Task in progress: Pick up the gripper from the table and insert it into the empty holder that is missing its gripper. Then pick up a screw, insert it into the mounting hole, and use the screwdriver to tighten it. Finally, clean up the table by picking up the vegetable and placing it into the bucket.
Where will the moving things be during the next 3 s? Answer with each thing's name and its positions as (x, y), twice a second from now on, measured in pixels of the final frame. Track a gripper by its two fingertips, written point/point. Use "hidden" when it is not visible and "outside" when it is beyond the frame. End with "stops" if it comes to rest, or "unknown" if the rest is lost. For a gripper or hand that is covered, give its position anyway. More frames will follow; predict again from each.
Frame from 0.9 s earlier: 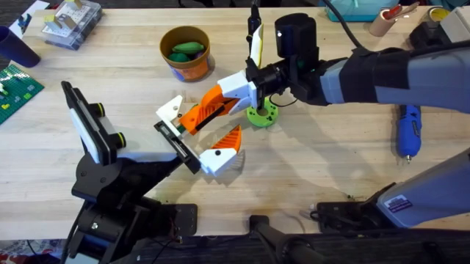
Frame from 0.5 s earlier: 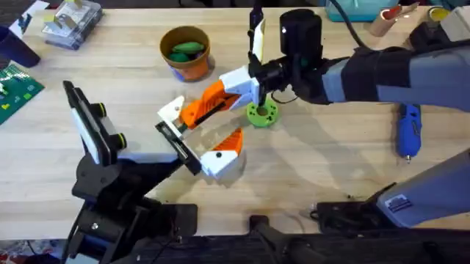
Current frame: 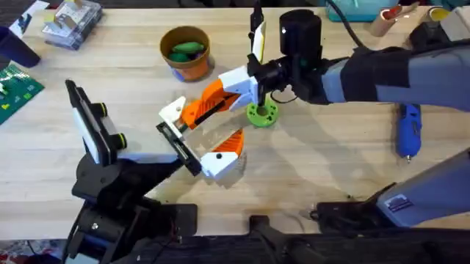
right gripper: (192, 117)/(198, 125) (187, 117)/(192, 125) (181, 118)/(187, 125) (179, 117)/(184, 124) (178, 109)/(187, 123) (180, 96)/(195, 120) (211, 57)/(226, 80)

